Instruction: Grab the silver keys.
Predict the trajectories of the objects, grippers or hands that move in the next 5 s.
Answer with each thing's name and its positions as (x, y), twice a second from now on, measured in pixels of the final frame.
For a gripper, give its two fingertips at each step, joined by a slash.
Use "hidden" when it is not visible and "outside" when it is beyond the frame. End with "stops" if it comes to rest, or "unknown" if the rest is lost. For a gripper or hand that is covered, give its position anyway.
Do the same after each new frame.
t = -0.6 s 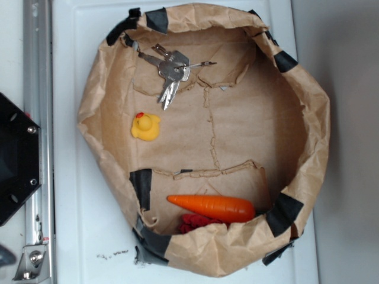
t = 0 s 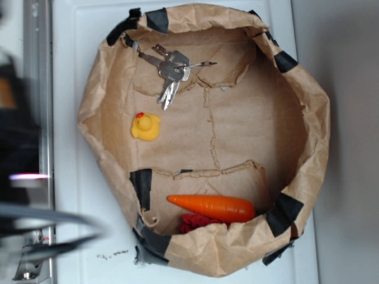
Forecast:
robot's right gripper: (40, 117)/(50, 208) (189, 110)/(201, 182) (187, 73)/(192, 140) (188, 74)/(199, 138) (189, 74)/(201, 138) (193, 86)/(200, 146) (206, 83)/(211, 141) (212, 57)/(220, 113) (213, 46)/(221, 103) (207, 54)/(212, 108) (196, 60)/(199, 110)

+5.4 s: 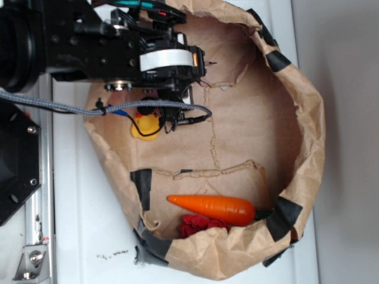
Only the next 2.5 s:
robot's right gripper: (192, 66)/(195, 98) (186, 77)/(188, 91) (193, 76)/(195, 90) (201, 84)/(204, 100) (235, 91)/(238, 109) (231, 99)/(234, 117)

